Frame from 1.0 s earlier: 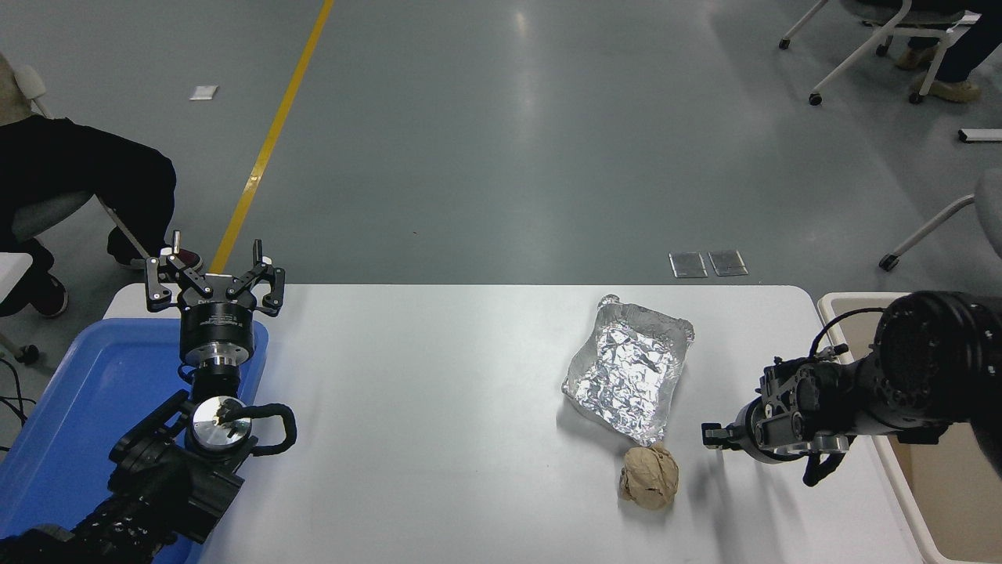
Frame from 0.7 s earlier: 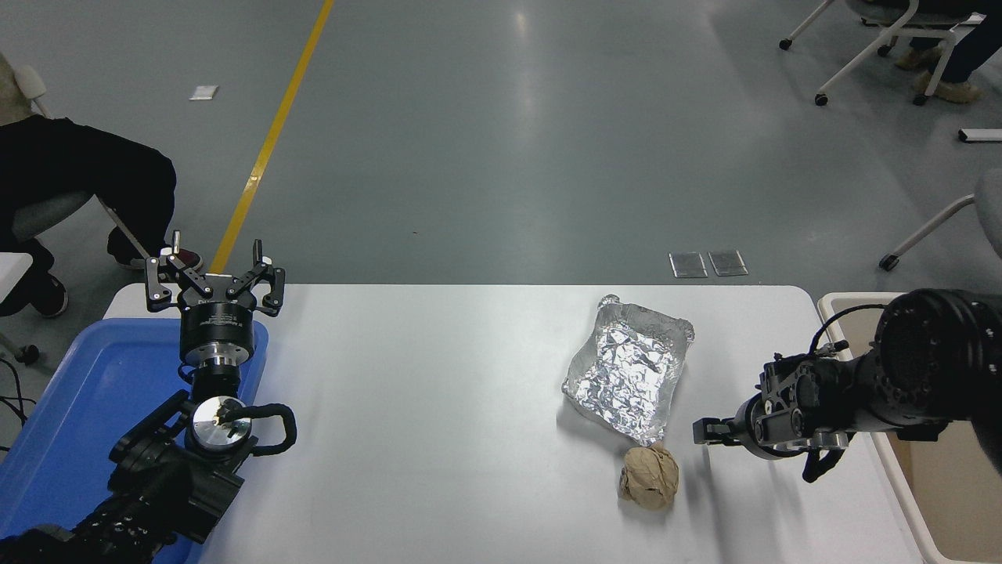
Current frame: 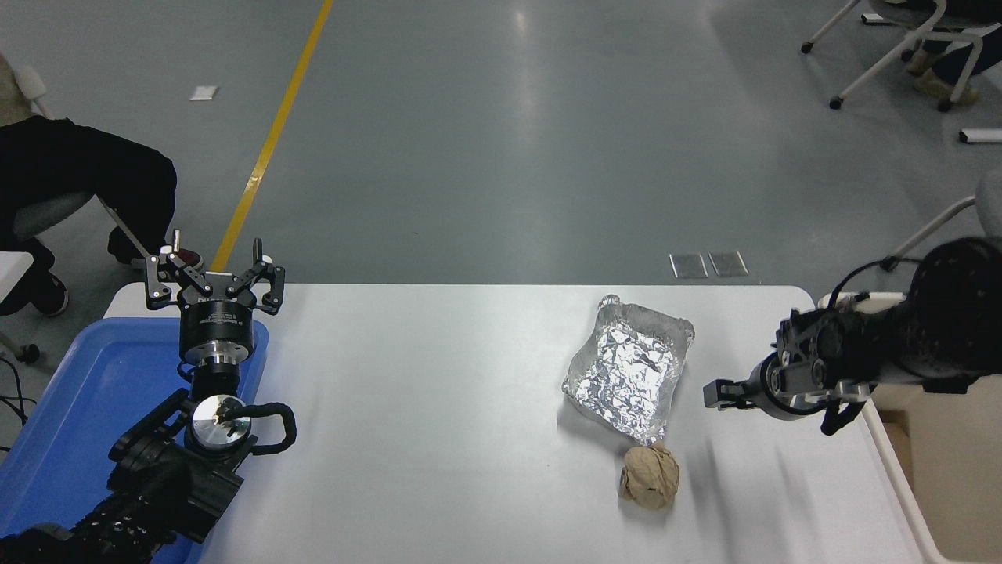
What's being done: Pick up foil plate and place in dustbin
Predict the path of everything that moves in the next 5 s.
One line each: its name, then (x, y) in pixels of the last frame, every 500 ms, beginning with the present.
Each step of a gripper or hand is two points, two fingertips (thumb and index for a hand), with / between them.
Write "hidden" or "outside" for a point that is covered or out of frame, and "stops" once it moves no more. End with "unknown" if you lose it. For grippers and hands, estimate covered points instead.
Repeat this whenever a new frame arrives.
silver foil plate: (629, 368) (629, 368) (629, 368) (629, 368) (629, 368) (629, 368) (629, 368) (628, 366) (623, 361) (656, 328) (707, 244)
robot's right gripper: (726, 403)/(792, 405) (759, 305)/(840, 313) (779, 269)/(868, 276) (759, 255)/(846, 260) (710, 251)/(785, 259) (641, 317)/(704, 332) (635, 368)/(692, 382) (649, 383)/(670, 388) (665, 383)/(665, 383) (700, 341)/(700, 341) (773, 237)/(773, 237)

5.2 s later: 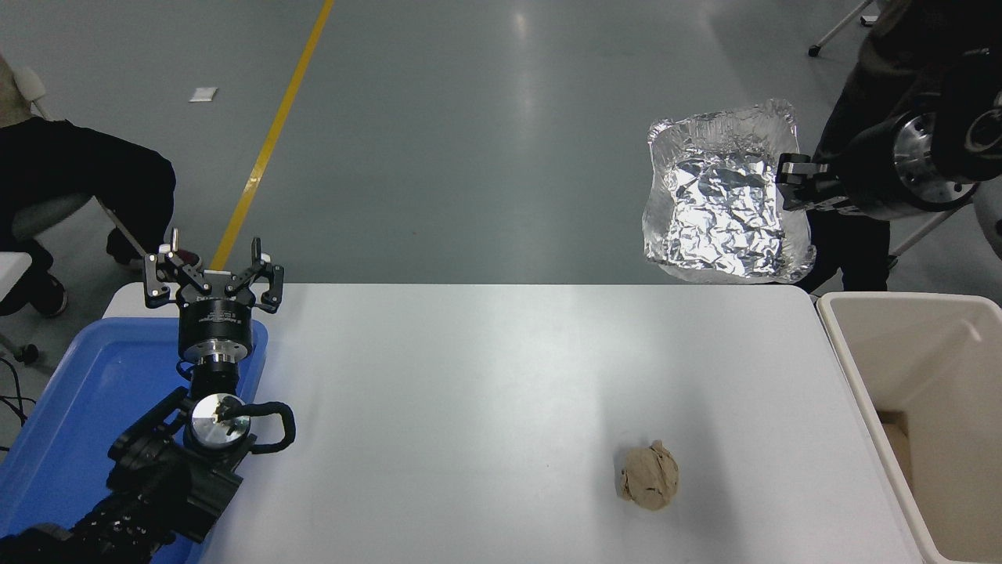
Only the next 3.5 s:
silver foil plate: (726, 194) (841, 198) (958, 215) hidden (1000, 399) hidden hidden hidden
human hand on the left: outside (782, 58)/(776, 64) (708, 47)/(703, 54) (661, 34)/(656, 41) outside (548, 24)/(545, 30) (496, 41)/(488, 50) (492, 50)/(485, 61)
human hand on the right: outside outside (802, 180)/(808, 185) (714, 125)/(722, 130) (650, 112)/(658, 114) (555, 113)/(563, 116) (643, 83)/(655, 100) (642, 30)/(645, 42)
robot's right gripper: (796, 200)/(796, 200) (910, 194)/(910, 194) outside outside outside (990, 405)/outside outside (844, 244)/(927, 261)

